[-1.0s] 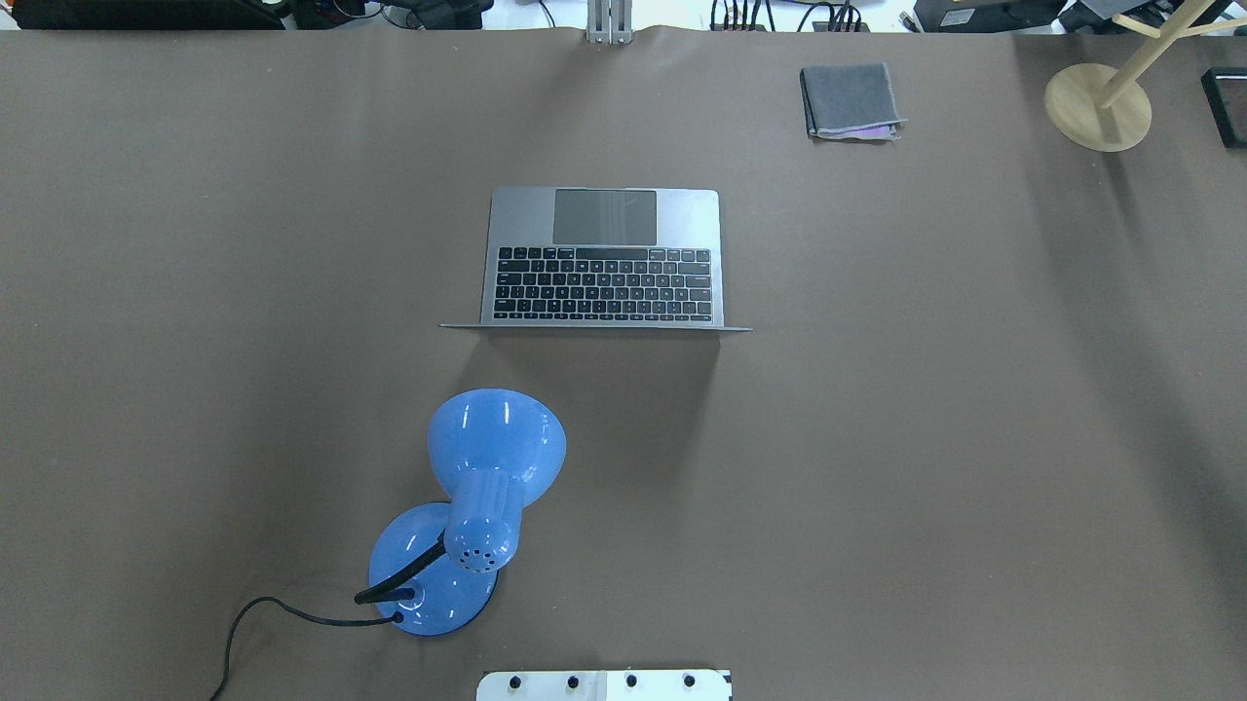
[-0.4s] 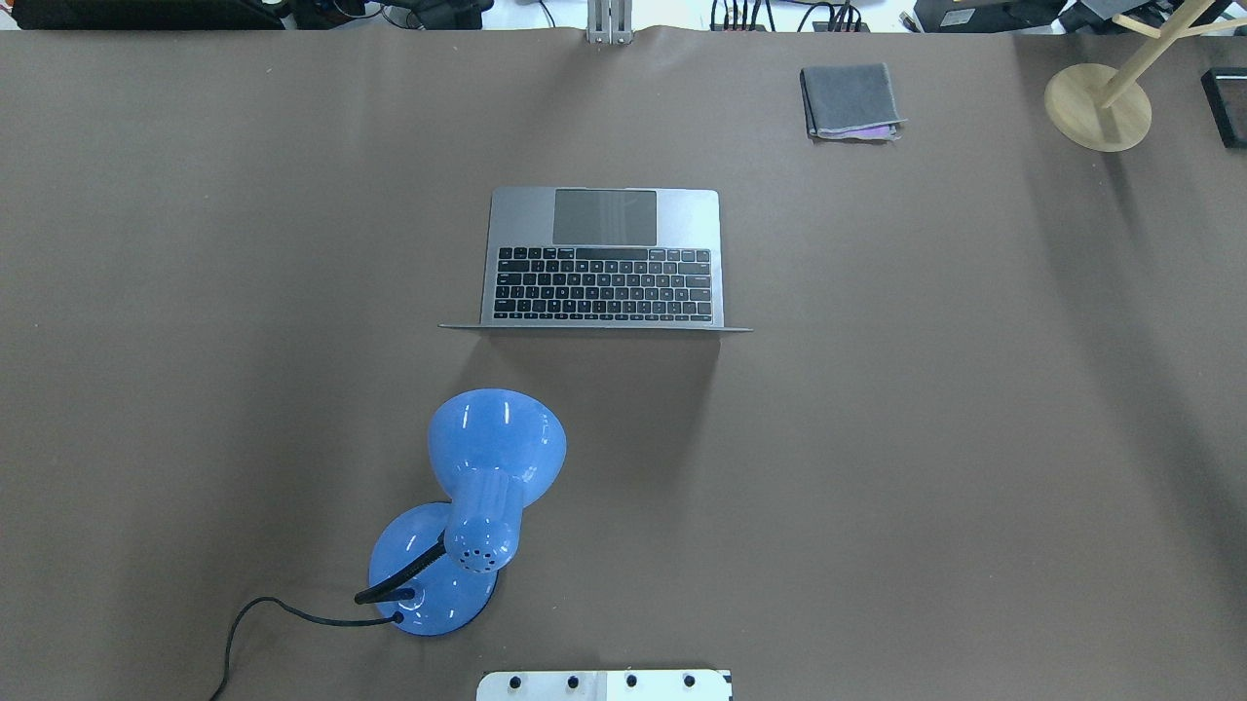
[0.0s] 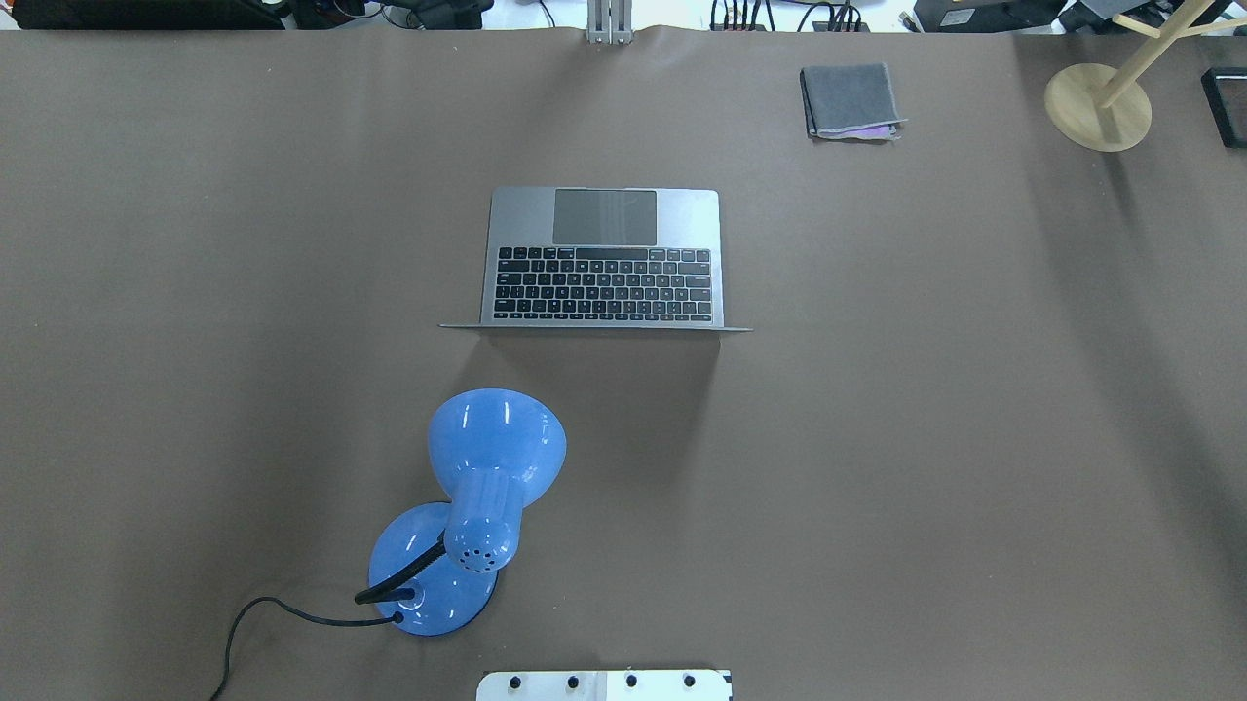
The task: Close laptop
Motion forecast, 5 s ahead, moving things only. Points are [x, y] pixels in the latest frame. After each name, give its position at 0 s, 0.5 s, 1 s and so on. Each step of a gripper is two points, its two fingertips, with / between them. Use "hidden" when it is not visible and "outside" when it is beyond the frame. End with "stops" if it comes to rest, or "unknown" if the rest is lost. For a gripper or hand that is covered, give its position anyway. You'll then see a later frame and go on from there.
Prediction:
robot's left gripper: outside outside outside outside outside/[9, 265] [221, 293]/[221, 293] [328, 326]/[328, 326] [389, 354]/[389, 354] [419, 355]/[419, 355] [438, 358]/[438, 358] [457, 354]/[457, 354]
robot's right gripper: outside outside outside outside [1135, 250]/[1170, 247] [1006, 304]/[1006, 304] [870, 373]/[870, 373] [777, 382]/[777, 382] [737, 375]/[737, 375] [728, 364]/[728, 364] [732, 344]/[732, 344]

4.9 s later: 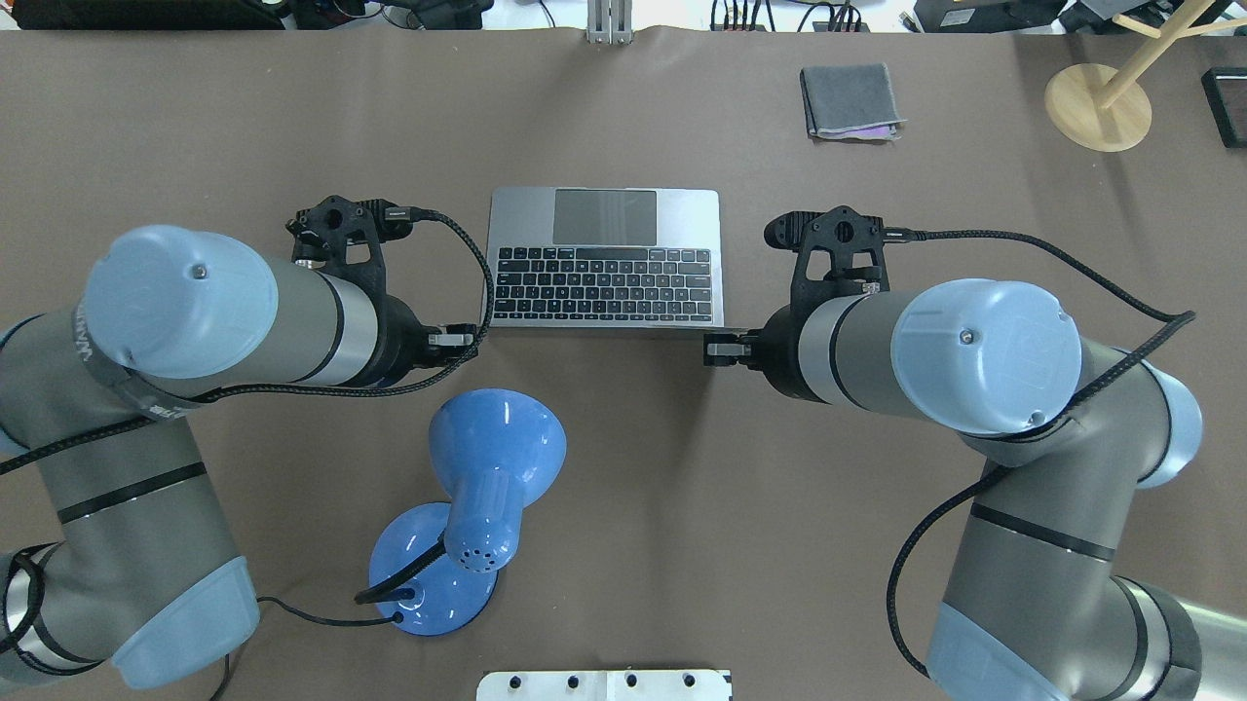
robot's left gripper: [452, 356]/[452, 356] [461, 350]/[461, 350] [464, 321]/[464, 321] [477, 269]/[477, 269] [505, 220]/[505, 220] [510, 186]/[510, 186] [517, 186]/[517, 186] [518, 200]/[518, 200] [490, 164]/[490, 164] [277, 144]/[277, 144] outside
robot's right gripper: [730, 348]/[730, 348] [727, 329]/[727, 329] [723, 297]/[723, 297] [713, 230]/[713, 230] [692, 190]/[692, 190] [677, 169]/[677, 169] [674, 182]/[674, 182] [678, 196]/[678, 196] [724, 139]/[724, 139] [965, 114]/[965, 114] outside

